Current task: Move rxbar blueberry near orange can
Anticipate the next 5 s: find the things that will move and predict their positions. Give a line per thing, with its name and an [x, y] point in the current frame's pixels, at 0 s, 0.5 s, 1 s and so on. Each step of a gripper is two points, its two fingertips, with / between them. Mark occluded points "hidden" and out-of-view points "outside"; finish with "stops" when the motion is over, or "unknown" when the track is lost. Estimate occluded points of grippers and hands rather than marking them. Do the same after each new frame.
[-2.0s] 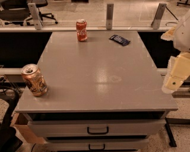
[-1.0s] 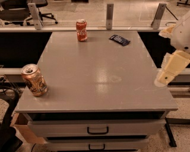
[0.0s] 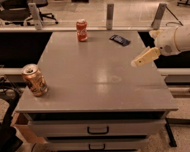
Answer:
cream two-finger robot gripper: [133, 64]/[150, 33] [130, 62]/[148, 32] [125, 57]/[144, 29] [121, 50]/[139, 25] [119, 44]/[136, 24] [114, 43]/[132, 26] [110, 42]/[128, 28] [108, 44]/[125, 31] [107, 45]/[124, 34] [108, 43]/[122, 35] [110, 41]/[118, 36]

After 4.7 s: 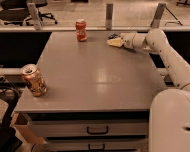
dark blue rxbar: [118, 39] [118, 40] [117, 40] [117, 40] [117, 40] [123, 28] [129, 21] [135, 17] [136, 26] [118, 43] [104, 54]
cream two-finger robot gripper: [108, 42]/[120, 35] [111, 40]/[117, 36] [112, 39]/[116, 36] [112, 39]/[116, 36] [112, 39]/[116, 36] [118, 27]/[122, 24] [123, 21]/[128, 17] [130, 17]/[134, 12] [130, 26]/[135, 20] [113, 44]/[118, 37] [98, 56]/[103, 48]

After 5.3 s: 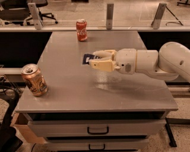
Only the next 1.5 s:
dark blue rxbar: [95, 60] [83, 69] [79, 72] [78, 73]
cream two-finger robot gripper: [90, 62]/[94, 54] [77, 72]/[81, 62] [72, 76]/[76, 65] [71, 76]/[75, 65]

